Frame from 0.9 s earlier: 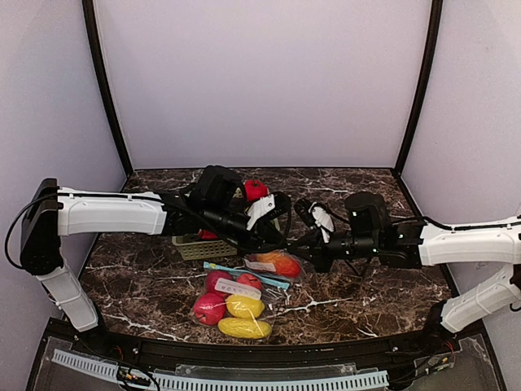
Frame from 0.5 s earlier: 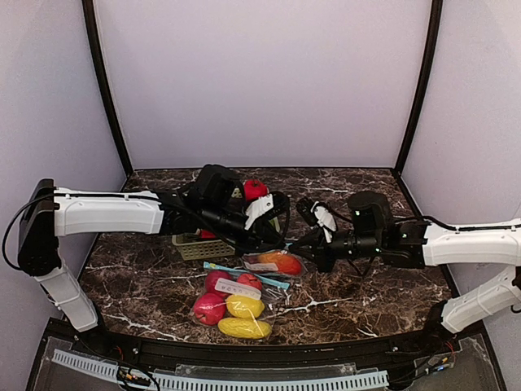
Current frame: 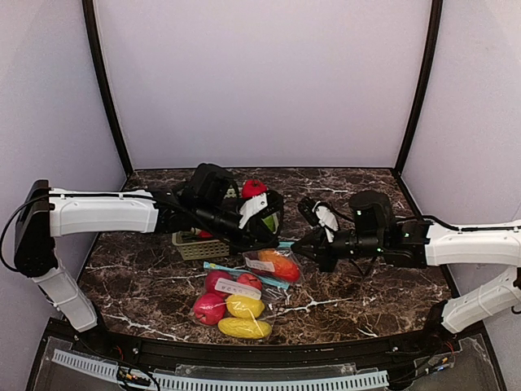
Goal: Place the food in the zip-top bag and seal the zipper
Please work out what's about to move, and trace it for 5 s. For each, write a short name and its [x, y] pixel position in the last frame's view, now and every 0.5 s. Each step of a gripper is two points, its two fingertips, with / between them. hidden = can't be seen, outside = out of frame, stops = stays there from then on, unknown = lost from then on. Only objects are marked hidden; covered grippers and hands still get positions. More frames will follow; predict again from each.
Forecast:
clear zip-top bag with blue zipper: [274, 261] [272, 257] [271, 253] [272, 252] [272, 255] [272, 265] [276, 274] [277, 277] [277, 281] [281, 280] [291, 276]
red-orange mango: [279, 266] [280, 259] [282, 253] [283, 252] [283, 254] [285, 265] [289, 279] [289, 280] [289, 283] [293, 283] [303, 281]
dark purple fruit: hidden hidden [253, 257] [254, 257] [253, 259] [252, 268] [254, 276] [255, 278] [254, 277] [258, 276] [260, 275]
robot's left gripper: [275, 240]/[275, 243] [257, 239]/[257, 242] [249, 238]/[250, 241] [244, 237]/[245, 240] [243, 242]/[243, 244] [253, 248]/[253, 250] [252, 255]/[252, 257] [252, 256]/[252, 257] [252, 255]/[252, 256] [251, 255]/[251, 256] [247, 251]/[246, 259]
robot's right gripper: [294, 247]/[294, 247] [304, 244]/[304, 244] [308, 241]/[308, 241] [313, 236]/[313, 236] [312, 239]/[313, 239] [284, 253]/[293, 230] [260, 264]/[264, 242] [253, 267]/[255, 254] [253, 262]/[253, 261] [260, 261]/[260, 260] [265, 259]/[265, 259]

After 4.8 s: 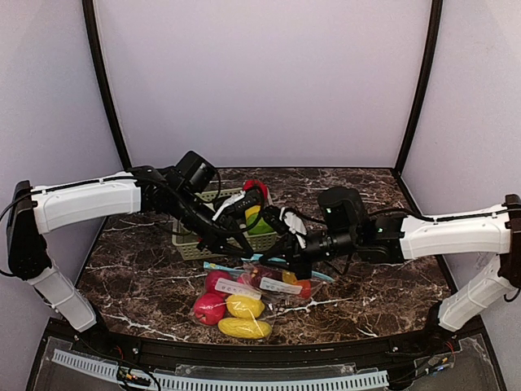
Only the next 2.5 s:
clear zip-top bag with blue zipper: [283, 279] [305, 270] [319, 266] [298, 287] stops
red-orange mango: [296, 283] [315, 277] [327, 275] [310, 293] stops
dark purple fruit: [260, 275] hidden hidden [296, 271] stops
robot's left gripper: [250, 254]/[250, 255] [226, 220]/[236, 243] [163, 191]/[187, 198] [132, 196]/[157, 196] [105, 207]/[132, 204] [79, 197]/[108, 192]
robot's right gripper: [262, 260]/[262, 259] [283, 244]/[284, 244] [300, 244]/[303, 241] [283, 236]/[309, 222] [335, 213]/[362, 213] [387, 194]/[415, 197]

